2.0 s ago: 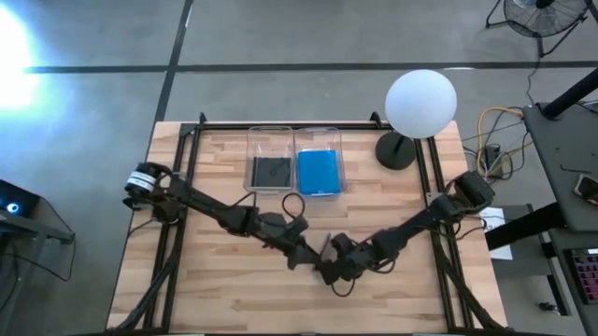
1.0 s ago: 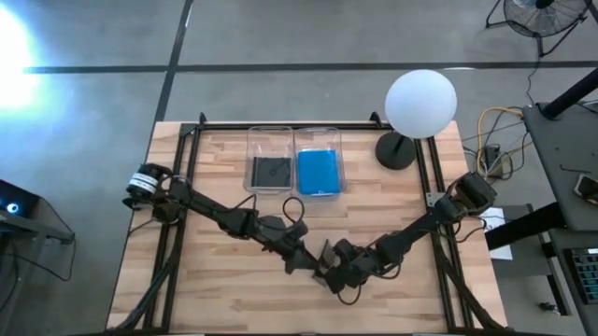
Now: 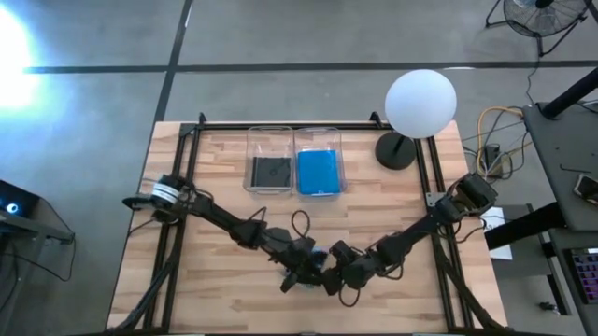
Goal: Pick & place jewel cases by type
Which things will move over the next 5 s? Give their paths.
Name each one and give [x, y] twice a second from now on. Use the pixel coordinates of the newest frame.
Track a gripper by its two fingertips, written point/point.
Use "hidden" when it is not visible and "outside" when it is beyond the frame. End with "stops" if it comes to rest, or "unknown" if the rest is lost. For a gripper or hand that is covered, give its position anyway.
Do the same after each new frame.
black jewel case: [304, 266] [280, 254] [276, 251] [277, 253] [277, 257] [265, 252] [261, 249] [264, 245] stops
robot's left gripper: [323, 278]/[321, 283] [303, 254]/[303, 260] [253, 217]/[257, 222] [255, 232]/[258, 236] [252, 256]/[254, 261] [247, 260]/[250, 265] [250, 262]/[253, 266] stops
robot's right gripper: [317, 280]/[324, 275] [316, 274]/[323, 271] [296, 276]/[305, 274] [278, 275]/[291, 278] [278, 266]/[290, 268] [272, 258]/[284, 253] [259, 257]/[269, 251] [260, 257]/[270, 252] [262, 257]/[269, 254] [268, 255]/[271, 254] [273, 256]/[274, 255]

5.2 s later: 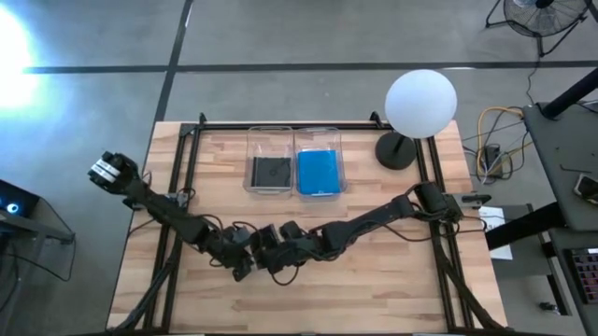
black jewel case: [264, 245] [271, 198] [273, 170] [268, 173] stops
robot's left gripper: [253, 259]/[255, 264] [245, 248]/[247, 253] [236, 239]/[237, 242] [235, 234]/[236, 238] [234, 231]/[235, 233] [258, 220]/[253, 223] [231, 194]/[229, 198] [237, 205]/[235, 209] [236, 202]/[234, 207] [238, 195]/[237, 200] [239, 194]/[238, 198]
robot's right gripper: [273, 255]/[275, 255] [279, 235]/[280, 235] [279, 162]/[279, 162] [274, 175]/[283, 176] [322, 198]/[332, 190] [327, 232]/[326, 220] [379, 192]/[376, 181] [384, 197]/[381, 186] [379, 197]/[380, 184] [377, 190]/[381, 177] [377, 191]/[381, 177]

